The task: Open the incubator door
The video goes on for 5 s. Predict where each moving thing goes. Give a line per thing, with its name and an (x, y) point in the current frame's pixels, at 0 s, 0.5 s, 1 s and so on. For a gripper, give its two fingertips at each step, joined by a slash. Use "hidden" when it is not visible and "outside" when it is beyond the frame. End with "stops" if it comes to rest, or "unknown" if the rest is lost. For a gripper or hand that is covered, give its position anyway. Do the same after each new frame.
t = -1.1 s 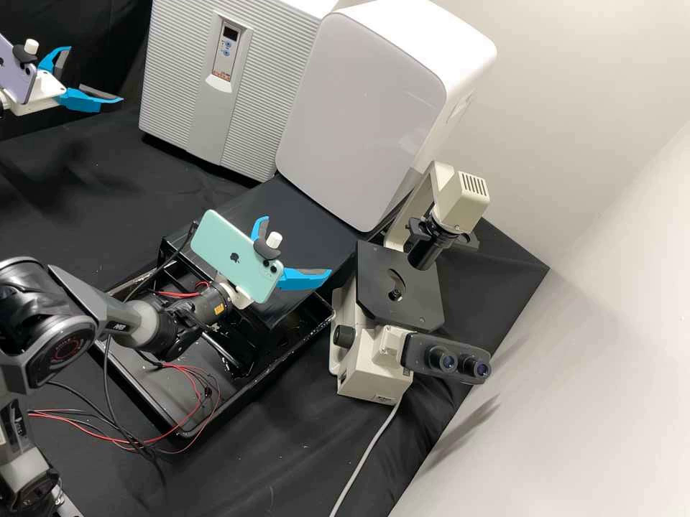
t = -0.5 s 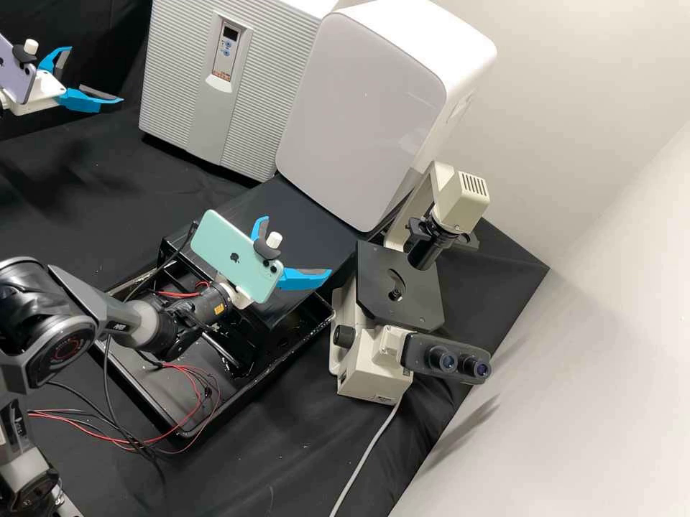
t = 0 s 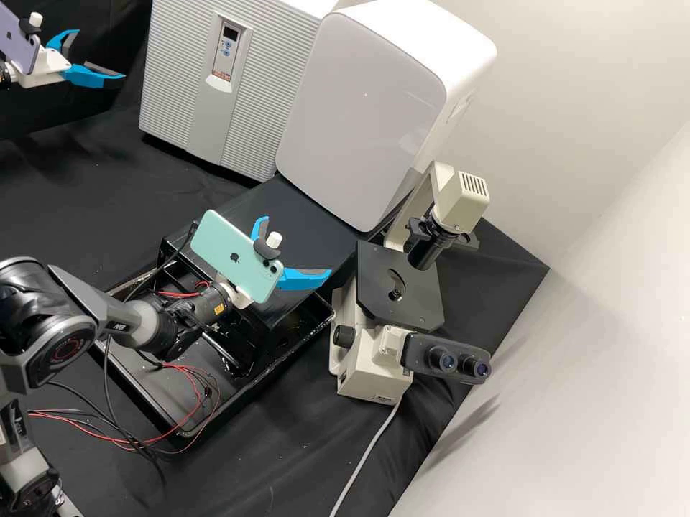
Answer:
left gripper: (80, 30)/(125, 75) (107, 12)/(139, 59) (123, 1)/(149, 47) (147, 16)/(169, 61) (153, 28)/(180, 72) (153, 33)/(182, 74) (152, 37)/(180, 76) (152, 40)/(177, 80) (153, 40)/(177, 78) (154, 39)/(177, 74) (154, 39)/(175, 69)

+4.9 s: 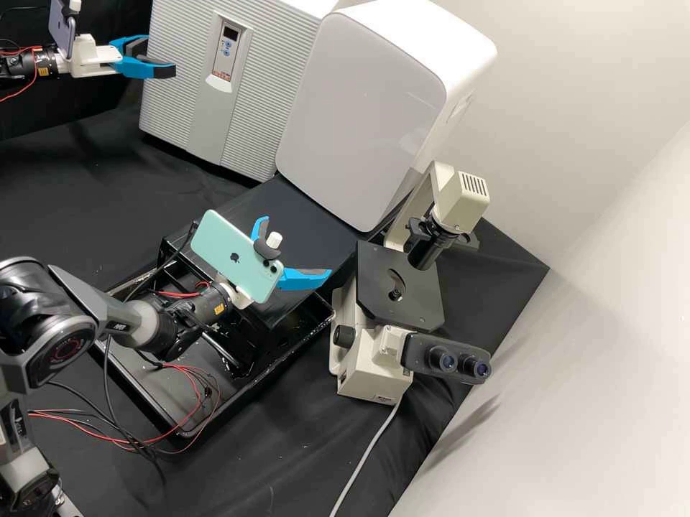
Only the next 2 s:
ribbed grey incubator door: (222, 79) (221, 80) (220, 82) (219, 87) (225, 103)
left gripper: (154, 39)/(176, 70) (153, 41)/(171, 66) (148, 45)/(163, 63) (143, 54)/(152, 68) (128, 68)/(130, 84)

